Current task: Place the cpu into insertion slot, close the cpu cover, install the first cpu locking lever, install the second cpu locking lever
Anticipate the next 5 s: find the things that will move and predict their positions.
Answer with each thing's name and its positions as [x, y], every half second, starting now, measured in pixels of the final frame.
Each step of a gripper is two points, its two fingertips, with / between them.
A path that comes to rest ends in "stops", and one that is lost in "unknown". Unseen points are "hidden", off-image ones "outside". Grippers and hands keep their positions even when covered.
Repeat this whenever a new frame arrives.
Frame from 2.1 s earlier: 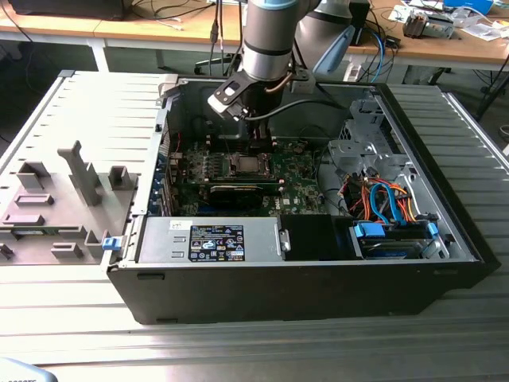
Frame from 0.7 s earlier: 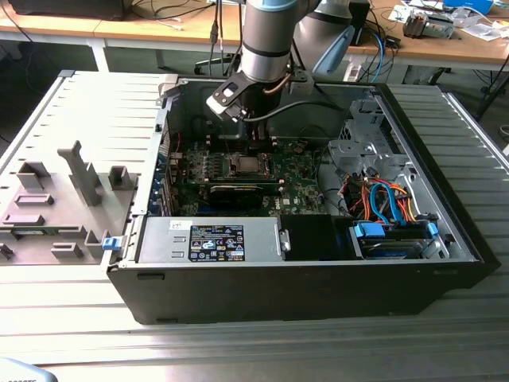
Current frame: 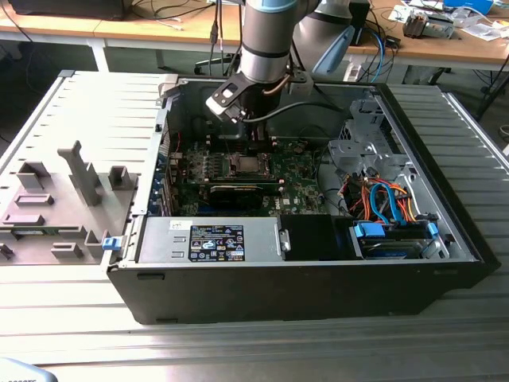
metal CPU socket cover: [260, 157] [260, 157] [259, 157] [259, 157] [257, 157] [256, 158] [254, 159] [252, 161] stops
gripper: [252, 157]/[252, 157] [251, 157]/[251, 157] [251, 158]/[251, 157] [251, 158]/[251, 158] [250, 158]/[250, 158] [248, 160]/[248, 160] [245, 160]/[244, 160] stops

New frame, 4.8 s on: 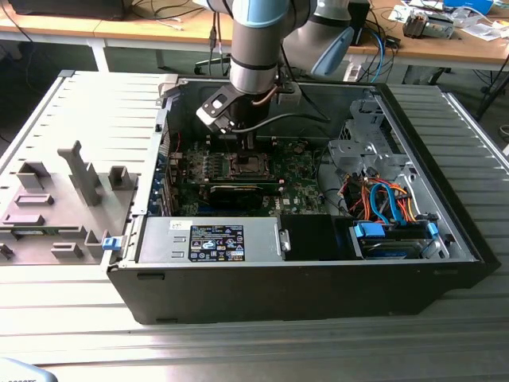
gripper: [243, 165]/[243, 164] [244, 160]/[244, 160] [247, 158]/[246, 158] [247, 151]/[247, 151] stops

